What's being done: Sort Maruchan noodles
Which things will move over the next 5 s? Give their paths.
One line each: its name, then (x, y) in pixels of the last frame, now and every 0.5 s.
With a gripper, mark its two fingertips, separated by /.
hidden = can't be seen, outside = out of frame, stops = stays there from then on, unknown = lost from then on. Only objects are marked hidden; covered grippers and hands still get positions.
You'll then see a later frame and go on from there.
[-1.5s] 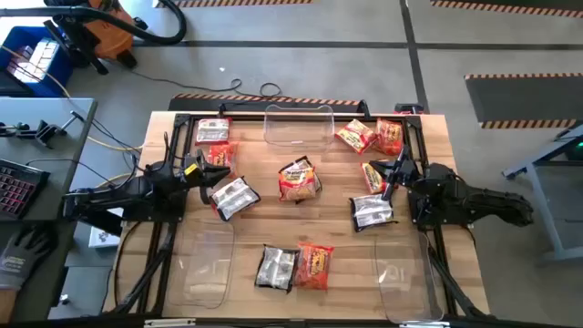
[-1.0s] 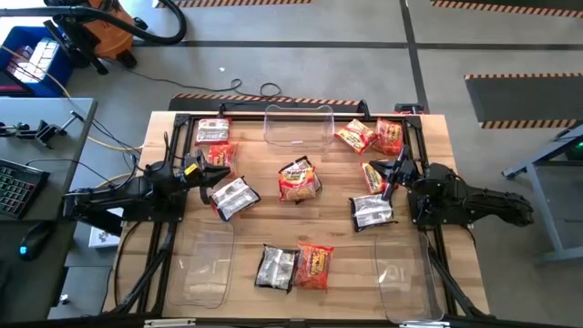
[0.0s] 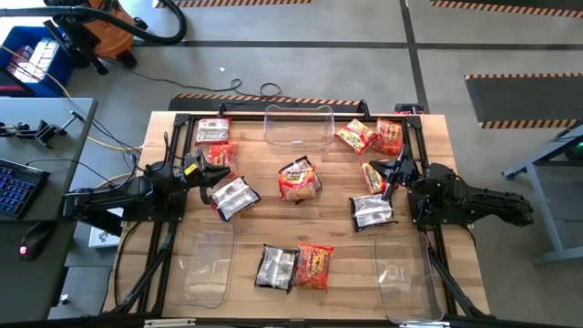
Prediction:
black and silver noodle packet: (234, 198) (234, 198) (234, 198) (234, 198) (234, 198) (234, 198) (234, 198) (231, 197) (232, 194) (250, 181) (269, 169)
robot's left gripper: (231, 169)/(231, 171) (231, 169)/(231, 171) (228, 165)/(229, 167) (223, 161)/(223, 163) (242, 175)/(242, 177) (247, 187)/(250, 195) (244, 199)/(247, 211) (240, 198)/(243, 208) (235, 202)/(235, 203) (252, 189)/(252, 189) (273, 164)/(273, 164)

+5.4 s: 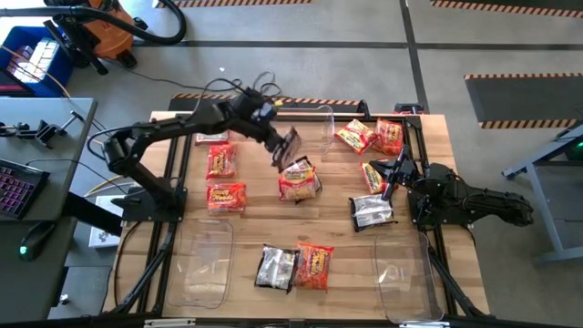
black and silver noodle packet: (287, 149) (284, 117) (286, 120) (275, 123) (271, 123) (267, 126) stops
robot's left gripper: (284, 141)/(284, 141) (283, 109)/(283, 109) (286, 113)/(286, 113) (276, 117)/(276, 117) (268, 118)/(271, 120) (262, 111)/(266, 114) (285, 140)/(285, 140) (295, 161)/(295, 161) (298, 149)/(298, 149) (301, 142)/(301, 142) (310, 162)/(310, 162)

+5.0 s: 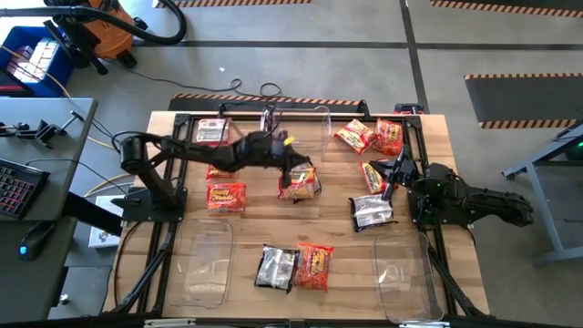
robot's left gripper: (310, 162)/(310, 162) (302, 199)/(302, 199) (299, 211)/(299, 211) (302, 204)/(302, 204) (290, 230)/(290, 230) (293, 245)/(293, 245) (299, 217)/(299, 217) (298, 189)/(298, 189) (292, 179)/(294, 182) (281, 168)/(285, 174) (272, 166)/(276, 170)

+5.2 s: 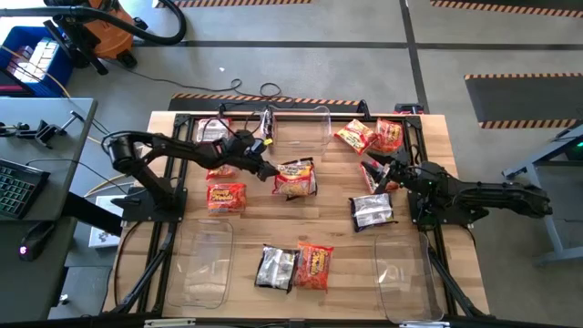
red and yellow noodle packet: (292, 179) (295, 179) (298, 184) (303, 187) (308, 188) (307, 187) (314, 197) (325, 216) (389, 279) (414, 307) (414, 309)
robot's left gripper: (276, 170)/(280, 174) (282, 169)/(286, 172) (288, 174)/(289, 175) (299, 178)/(299, 179) (302, 181)/(302, 181) (303, 179)/(303, 179) (299, 173)/(298, 176) (279, 156)/(279, 160) (280, 153)/(279, 157) (283, 160)/(282, 163) (283, 161)/(283, 165)
robot's right gripper: (362, 162)/(366, 153) (360, 165)/(364, 156) (360, 167)/(364, 158) (343, 173)/(347, 162) (314, 183)/(318, 172) (301, 192)/(305, 182) (299, 190)/(300, 188) (333, 218)/(333, 213) (392, 282)/(393, 276) (401, 296)/(401, 290) (402, 301)/(401, 295)

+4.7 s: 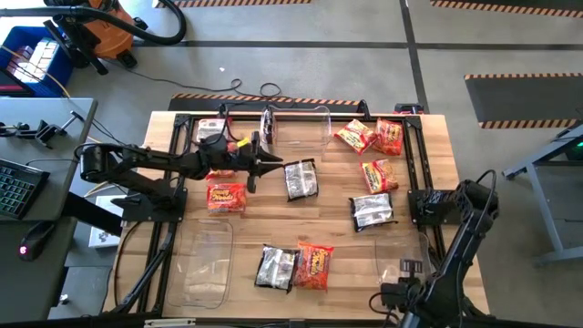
robot's left gripper: (283, 161)/(283, 165) (283, 161)/(283, 164) (283, 160)/(283, 164) (283, 161)/(283, 164) (283, 161)/(283, 165) (283, 162)/(283, 166) (284, 169)/(283, 172) (283, 173)/(283, 177) (251, 176)/(253, 180) (227, 188)/(229, 191) (215, 188)/(221, 195)
robot's right gripper: (403, 298)/(403, 291) (403, 304)/(402, 296) (407, 313)/(405, 299) (412, 321)/(411, 305) (416, 326)/(415, 317) (415, 318)/(415, 312) (363, 280)/(363, 280) (323, 248)/(323, 248) (310, 212)/(310, 212) (310, 188)/(310, 188) (311, 181)/(311, 181)

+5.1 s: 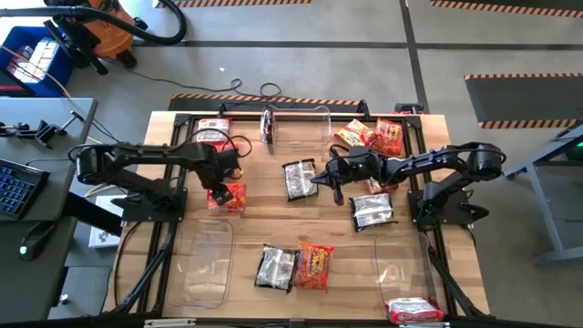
orange-red noodle packet: (226, 197) (228, 198) (245, 194) (262, 182) (265, 174) (249, 194) stops
clear plastic bin: (201, 263) (201, 263) (201, 263) (201, 263) (201, 263) (201, 263) (201, 263) (201, 263) (196, 248) (198, 248) (201, 251)
robot's left gripper: (215, 188)/(220, 196) (218, 193)/(220, 196) (241, 186)/(241, 186) (260, 173)/(260, 173) (264, 159)/(264, 159) (262, 155)/(262, 155) (238, 188)/(239, 194) (226, 198)/(229, 207) (234, 197)/(236, 204) (235, 195)/(237, 200) (208, 207)/(208, 207)
robot's right gripper: (311, 181)/(311, 181) (311, 181)/(311, 181) (310, 179)/(311, 174) (303, 183)/(305, 174) (279, 181)/(280, 171) (264, 179)/(261, 170) (281, 174)/(278, 169) (286, 175)/(283, 169) stops

